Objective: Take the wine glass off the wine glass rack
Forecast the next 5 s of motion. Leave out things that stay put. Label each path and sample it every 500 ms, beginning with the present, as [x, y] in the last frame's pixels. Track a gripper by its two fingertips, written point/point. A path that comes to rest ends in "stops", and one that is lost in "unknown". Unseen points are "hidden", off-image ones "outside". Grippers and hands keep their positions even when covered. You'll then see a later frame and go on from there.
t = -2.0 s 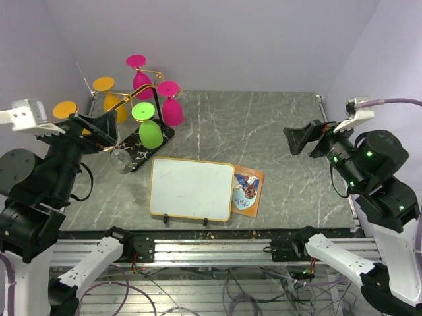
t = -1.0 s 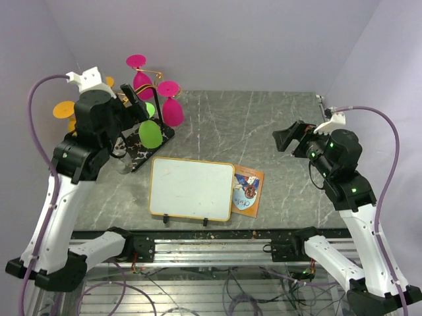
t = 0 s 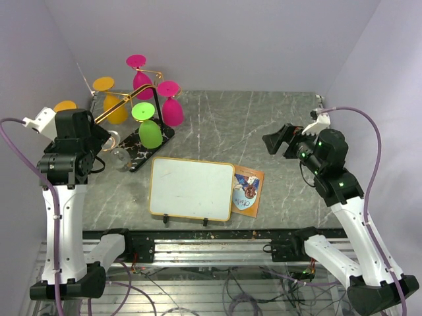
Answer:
clear wine glass: [118, 155] [119, 155] [118, 154] [119, 154] [120, 155] [120, 155] [119, 157] [110, 159] [113, 161] [112, 161] [111, 159]
robot's left gripper: [82, 155]/[99, 133] [93, 159]/[105, 139] [99, 158]/[107, 141] [100, 156]/[104, 145] [101, 157]/[106, 144] [108, 155]/[111, 139] [112, 153]/[112, 141] [113, 146]/[112, 144] [113, 142]/[113, 142] [112, 142]/[112, 141] [108, 140]/[108, 140]

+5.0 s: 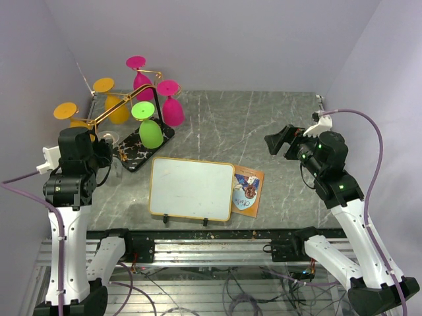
clear wine glass: [111, 159] [108, 157] [107, 154] [108, 151] [113, 148] [125, 142] [140, 131] [156, 116] [175, 107] [186, 110] [196, 111]
robot's left gripper: [109, 140]/[109, 140] [105, 139]/[105, 139] [100, 135]/[100, 135] [102, 131]/[101, 131] [105, 126]/[105, 126] [119, 122]/[119, 122] [136, 120]/[136, 120] [145, 108]/[145, 108] [155, 110]/[155, 110] [160, 120]/[160, 120] [165, 121]/[162, 121]
robot's right gripper: [266, 136]/[288, 138] [266, 137]/[287, 139] [266, 137]/[287, 139] [265, 137]/[287, 140] [265, 138]/[287, 142] [265, 139]/[285, 142] [259, 136]/[279, 139] [236, 137]/[244, 135] [208, 120]/[207, 112] [219, 113]/[210, 105] [224, 108]/[223, 108]

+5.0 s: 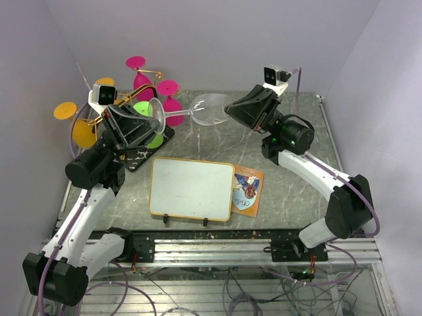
clear wine glass: [196, 111] [244, 77] [284, 120] [293, 126] [281, 132] [276, 135] stops
robot's left gripper: [165, 120]/[162, 120] [175, 122]/[169, 118] [148, 110]/[163, 99] [139, 120]/[159, 110] [129, 122]/[150, 112] [126, 123]/[148, 113] [127, 119]/[149, 106] [130, 121]/[143, 108] [131, 119]/[143, 108] [132, 121]/[141, 112] [132, 119]/[137, 114]
robot's right gripper: [225, 108]/[224, 107] [265, 86]/[265, 86] [278, 115]/[279, 115] [284, 119]/[285, 119] [274, 123]/[275, 123] [268, 126]/[272, 127] [267, 117]/[286, 117] [262, 124]/[282, 122] [267, 119]/[287, 116] stops

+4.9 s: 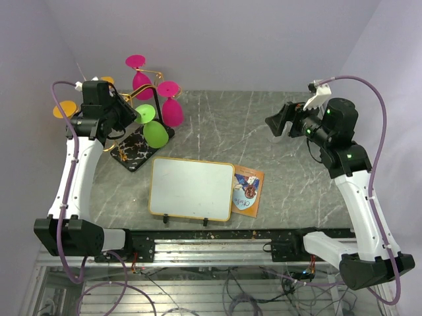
robot's left gripper: [132, 119]/[138, 114] [132, 119]/[136, 116] [131, 122]/[137, 117] [119, 113]/[137, 102] [123, 108]/[140, 95] [133, 95]/[146, 87] [135, 99]/[148, 92] [138, 104]/[151, 98] [140, 109]/[149, 104] [142, 111]/[147, 108] [143, 110]/[145, 108]
robot's right gripper: [266, 119]/[287, 116] [259, 116]/[277, 114] [183, 123]/[194, 126] [192, 113]/[206, 114] [209, 112]/[224, 110] [211, 115]/[226, 112] stops

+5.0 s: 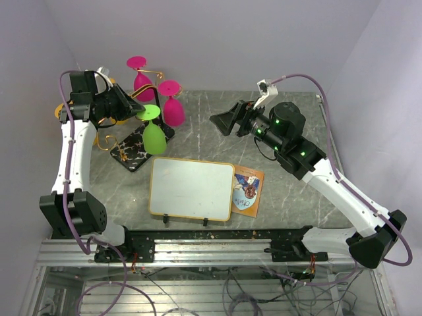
green wine glass: [152, 130] [145, 128] [141, 128] [141, 128] [141, 126] [142, 127] [136, 128] [136, 121] [153, 115] [176, 108] [199, 108]
robot's left gripper: [143, 110]/[145, 108] [141, 110]/[143, 107] [141, 109]/[143, 107] [141, 110]/[144, 107] [144, 109]/[144, 109] [143, 110]/[143, 110] [132, 110]/[132, 110] [130, 103]/[130, 103] [148, 97]/[148, 97] [163, 99]/[163, 99] [174, 101]/[174, 101]
robot's right gripper: [212, 116]/[227, 113] [212, 116]/[228, 113] [212, 117]/[228, 114] [212, 117]/[228, 114] [213, 116]/[229, 113] [214, 116]/[231, 114] [215, 117]/[231, 114] [215, 117]/[231, 114] [217, 116]/[233, 114] [209, 122]/[225, 119] [213, 124]/[216, 120]

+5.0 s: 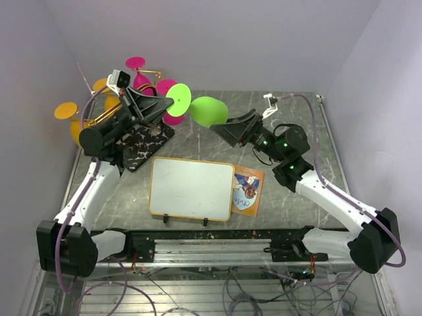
green wine glass: [198, 108] [211, 113] [229, 104] [242, 112] [250, 132] [252, 138] stops
pink wine glass: [171, 104] [171, 104] [171, 104] [171, 104] [171, 104] [171, 104] [171, 104] [171, 104] [169, 103] [165, 100] [162, 98]
robot's left gripper: [173, 100]/[173, 100] [178, 101]/[175, 100] [187, 108]/[183, 99] [168, 109]/[180, 98] [159, 109]/[175, 99] [147, 100]/[166, 90] [146, 99]/[162, 89] [155, 94]/[167, 85] [161, 93]/[167, 87] [163, 88]/[165, 86] [166, 82]/[166, 82]
robot's right gripper: [212, 125]/[216, 121] [229, 122]/[228, 121] [251, 92]/[251, 92] [237, 127]/[238, 127] [246, 135]/[247, 135] [244, 137]/[247, 136] [237, 124]/[253, 121] [236, 119]/[257, 116] [241, 112]/[261, 109] stops

